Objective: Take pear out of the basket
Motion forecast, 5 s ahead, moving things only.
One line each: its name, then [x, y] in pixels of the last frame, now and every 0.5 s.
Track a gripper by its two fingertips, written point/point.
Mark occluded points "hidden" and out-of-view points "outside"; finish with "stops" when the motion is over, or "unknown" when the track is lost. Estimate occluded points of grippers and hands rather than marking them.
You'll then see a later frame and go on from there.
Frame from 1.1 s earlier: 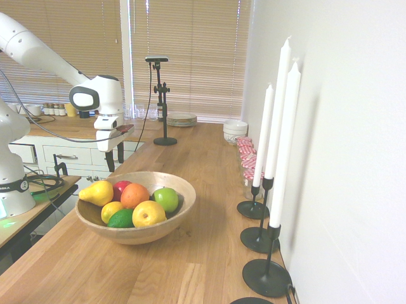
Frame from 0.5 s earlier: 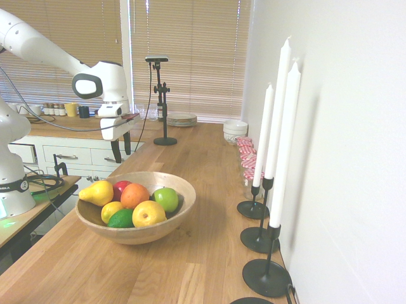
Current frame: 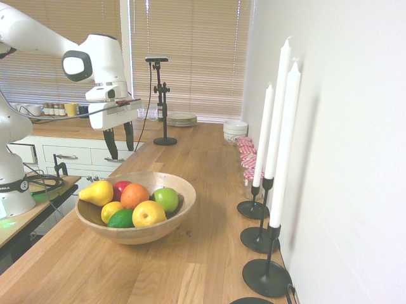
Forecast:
round yellow Asian pear: [148, 216] [148, 216] [148, 216] [148, 216] [148, 216] [149, 208] [150, 187] [154, 150] [153, 134] [155, 151] [165, 165]
robot gripper: [115, 159]/[131, 151] [108, 179]/[133, 168] [101, 199]/[134, 185] [114, 210]/[144, 195] [126, 222]/[154, 206] [135, 221]/[161, 204] [138, 201]/[162, 184] [146, 162]/[163, 148] [149, 144]/[158, 132] [152, 161]/[159, 149] [162, 175]/[169, 163]

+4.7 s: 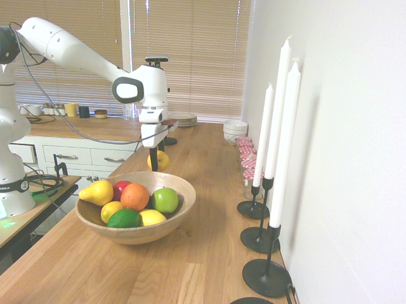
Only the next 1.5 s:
round yellow Asian pear: [158, 161] [170, 168] [177, 172] [179, 173]
robot gripper: [155, 171]/[162, 159] [167, 178]/[173, 166] [175, 182]/[180, 170] [176, 183]/[181, 170]

